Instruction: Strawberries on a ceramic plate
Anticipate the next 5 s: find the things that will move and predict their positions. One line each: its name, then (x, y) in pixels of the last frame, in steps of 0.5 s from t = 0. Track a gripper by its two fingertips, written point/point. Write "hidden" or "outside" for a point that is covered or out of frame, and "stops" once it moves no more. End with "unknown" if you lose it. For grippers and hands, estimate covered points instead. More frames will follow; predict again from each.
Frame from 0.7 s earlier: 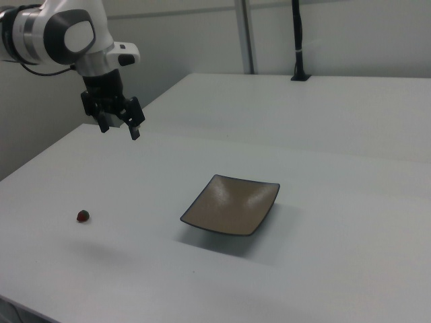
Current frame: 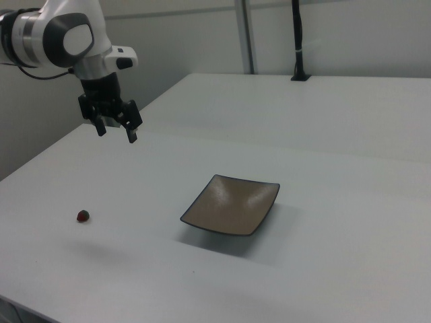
small red strawberry: (83, 216) (83, 216) (83, 216) (83, 216) (83, 216) (83, 216) (84, 216) (86, 199) (89, 182) (103, 166) (122, 151)
gripper: (134, 142)/(105, 135) (111, 144)/(81, 141) (67, 150)/(38, 147) (68, 178)/(41, 175) (86, 202)/(59, 202) (95, 216)/(69, 217) (92, 220)/(78, 221) (91, 218)/(81, 219) (97, 193)/(86, 193) (102, 165)/(90, 165) (127, 154)/(115, 154)

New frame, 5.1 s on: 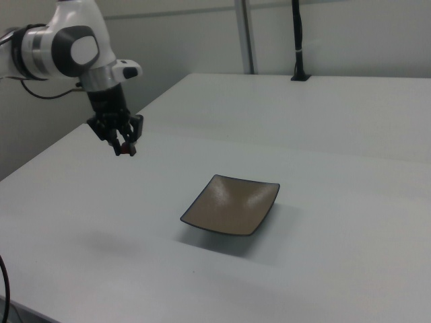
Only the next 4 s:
small red strawberry: (125, 148) (167, 162) (208, 177) (223, 190) (232, 204) (232, 207) stops
gripper: (134, 155)/(121, 155) (174, 161)/(161, 161) (218, 181)/(206, 180) (237, 198)/(225, 197) (242, 208)/(229, 207) (248, 200)/(219, 198) (225, 168)/(195, 165) (178, 140)/(148, 133) (148, 133)/(118, 127)

